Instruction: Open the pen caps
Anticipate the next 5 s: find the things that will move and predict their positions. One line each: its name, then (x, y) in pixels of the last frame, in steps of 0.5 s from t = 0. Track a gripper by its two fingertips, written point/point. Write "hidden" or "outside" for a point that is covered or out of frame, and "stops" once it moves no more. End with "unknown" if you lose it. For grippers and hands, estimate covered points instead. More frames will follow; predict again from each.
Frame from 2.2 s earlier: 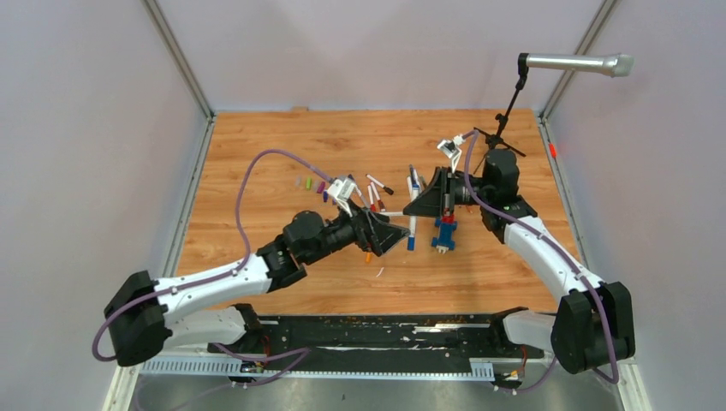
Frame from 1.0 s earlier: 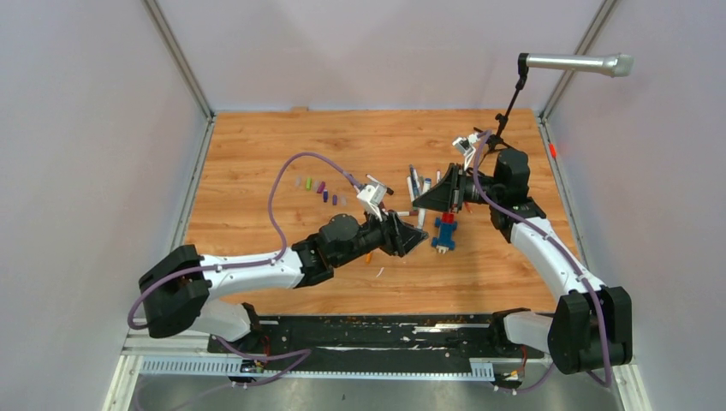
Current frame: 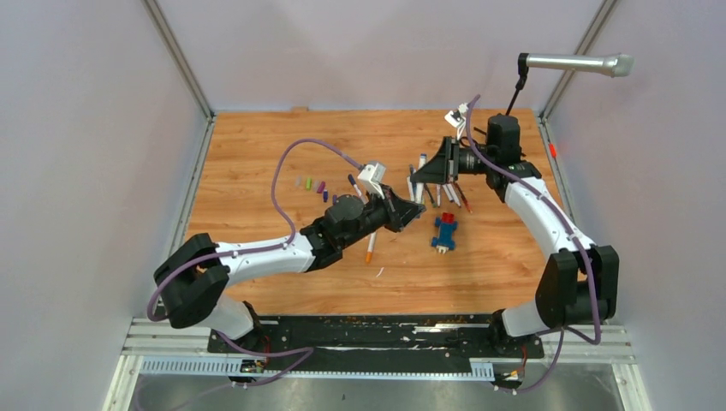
white marker with blue tip: (421, 179) (417, 178) (423, 174) (433, 170) (444, 165) (477, 183) (480, 183) (471, 191) (465, 195) stops
robot's left gripper: (424, 212)/(424, 212) (423, 210)/(423, 210) (419, 212)/(419, 212) (421, 221)/(421, 221) (401, 309)/(401, 309) (350, 246)/(350, 246) (325, 237)/(325, 237) (311, 232)/(311, 232) (300, 227)/(300, 227) (297, 225)/(298, 225) (294, 221)/(305, 220)
robot's right gripper: (412, 176)/(413, 176) (409, 172)/(410, 173) (407, 172)/(408, 173) (405, 168)/(406, 168) (418, 135)/(420, 134) (468, 178)/(471, 177) (472, 178)/(475, 177) (464, 188)/(471, 185) (465, 187)/(474, 183) (455, 209)/(468, 200) (456, 205)/(469, 196)

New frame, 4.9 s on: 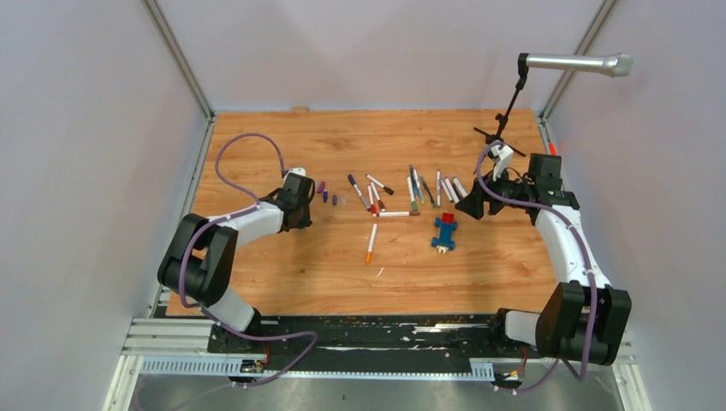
white marker with orange tip: (372, 238) (372, 238) (372, 238) (372, 238) (372, 238) (372, 238) (385, 233) (399, 226) (415, 218) (423, 218) (425, 217)
orange pen cap: (369, 258) (369, 258) (369, 258) (369, 258) (369, 258) (369, 258) (380, 254) (392, 249) (408, 242) (417, 242) (420, 242)
robot's left gripper: (295, 221)/(304, 220) (293, 211)/(314, 209) (338, 231)/(358, 231) (358, 236)/(379, 238) (367, 244)/(377, 247) (370, 243)/(377, 245) (374, 244)/(374, 244) (387, 241)/(387, 241) (416, 221)/(416, 221) (423, 224)/(423, 224) (425, 224)/(426, 225)
robot's right gripper: (456, 205)/(469, 195) (456, 206)/(467, 196) (454, 213)/(464, 200) (455, 212)/(466, 199) (455, 212)/(466, 199) (455, 212)/(466, 199) (455, 212)/(466, 199) (445, 220)/(453, 205) (424, 222)/(427, 213) (421, 214)/(422, 209) (417, 212)/(417, 212)

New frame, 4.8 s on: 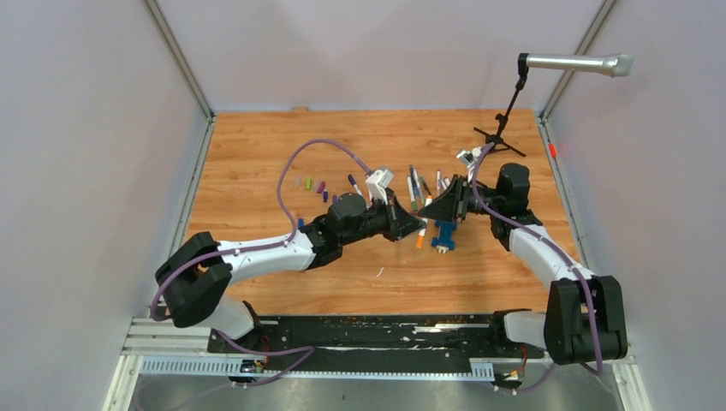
white marker with orange tip: (425, 217) (425, 217) (425, 217) (425, 207) (433, 193) (442, 179) (462, 177) (479, 183) (475, 188) (471, 192) (471, 192)
robot's left gripper: (425, 224)/(425, 224) (423, 227)/(435, 233) (428, 242)/(434, 244) (432, 242)/(432, 242) (422, 262)/(422, 262) (402, 260)/(402, 260) (362, 236)/(362, 236) (347, 240)/(347, 240) (342, 240)/(342, 240) (341, 240)/(341, 240) (330, 241)/(330, 241)
robot's right gripper: (418, 212)/(419, 210) (417, 212)/(417, 211) (419, 211)/(419, 210) (419, 206)/(419, 206) (425, 137)/(425, 137) (428, 156)/(430, 155) (468, 171)/(470, 170) (476, 177)/(478, 176) (470, 185)/(472, 184) stops

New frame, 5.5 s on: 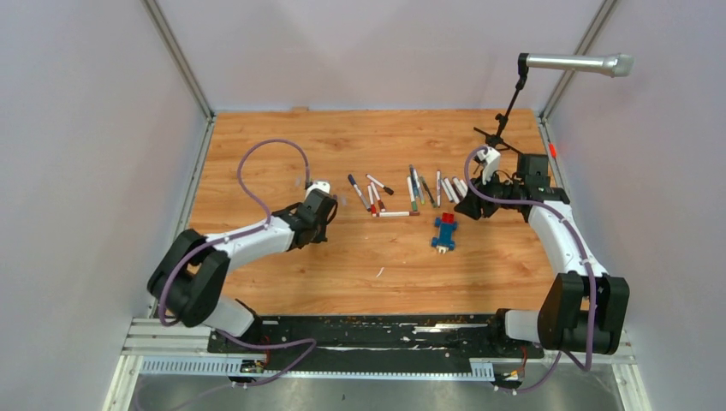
robot's left gripper: (315, 233)/(315, 233) (310, 224)/(313, 224) (307, 224)/(315, 225) (305, 212)/(334, 214) (326, 202)/(352, 197) (339, 179)/(360, 172) (345, 186)/(357, 183) (351, 192)/(359, 190) (355, 193)/(361, 192) (359, 194)/(359, 194) (355, 189)/(355, 189)

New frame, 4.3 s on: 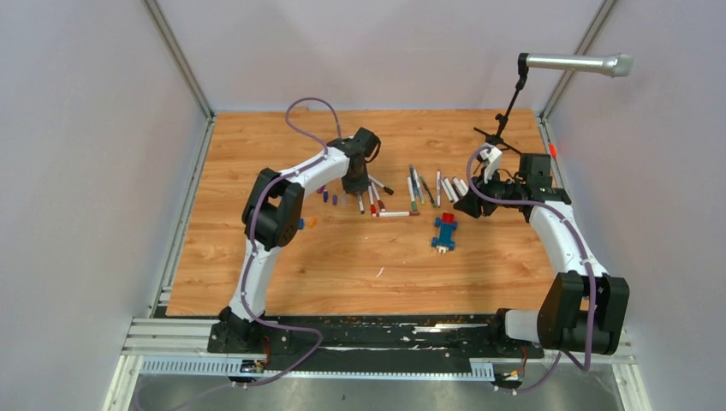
white marker with dark blue tip: (360, 198) (356, 196) (357, 202) (368, 215) (391, 221) (415, 226) (422, 226) (425, 229) stops
dark blue pen cap: hidden hidden hidden (364, 185) (385, 190) (411, 196) (418, 197) (421, 202) (421, 201) (422, 201) hidden
robot's left gripper: (356, 194)/(361, 193) (357, 194)/(357, 194) (361, 190)/(361, 190) (362, 204)/(362, 204) (391, 216)/(391, 216) (419, 221)/(419, 221) (422, 217)/(422, 217) (408, 198)/(424, 205) (420, 196)/(433, 199) (424, 195)/(424, 195) (365, 118)/(365, 118)
robot's right gripper: (454, 205)/(459, 200) (454, 204)/(459, 199) (443, 215)/(448, 205) (421, 232)/(421, 220) (420, 237)/(420, 223) (417, 236)/(417, 224) (414, 229)/(414, 228) (418, 237)/(418, 236) stops

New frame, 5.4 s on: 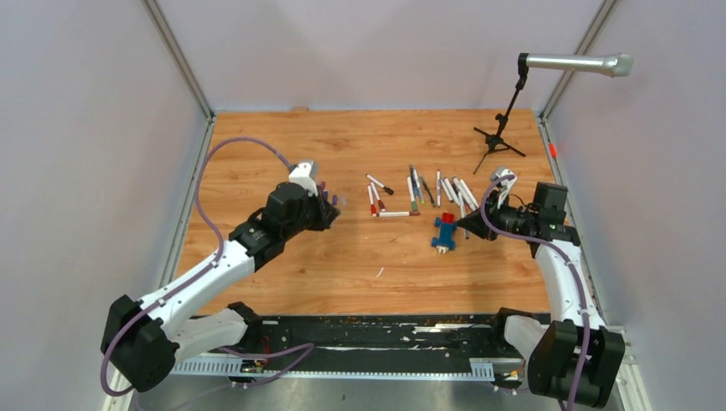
white marker with dark blue tip: (464, 218) (472, 217) (474, 217) (474, 217) (474, 217) (481, 208) (492, 188) (483, 189) stops
robot's left gripper: (336, 209)/(336, 209) (315, 237)/(315, 237) (324, 228)/(324, 228) (323, 224)/(325, 225) (319, 222)/(325, 224) (299, 207)/(330, 212) (307, 225)/(335, 229) (313, 227)/(339, 230) (317, 229)/(343, 232) (332, 227)/(357, 234) (363, 199)/(383, 218)
robot's right gripper: (457, 221)/(458, 220) (467, 219)/(468, 218) (468, 219)/(469, 218) (468, 219)/(469, 218) (468, 219)/(469, 218) (478, 212)/(479, 211) (489, 194)/(491, 193) (483, 196)/(485, 195) (480, 198)/(485, 197) (474, 197)/(479, 195) (466, 214)/(472, 210)

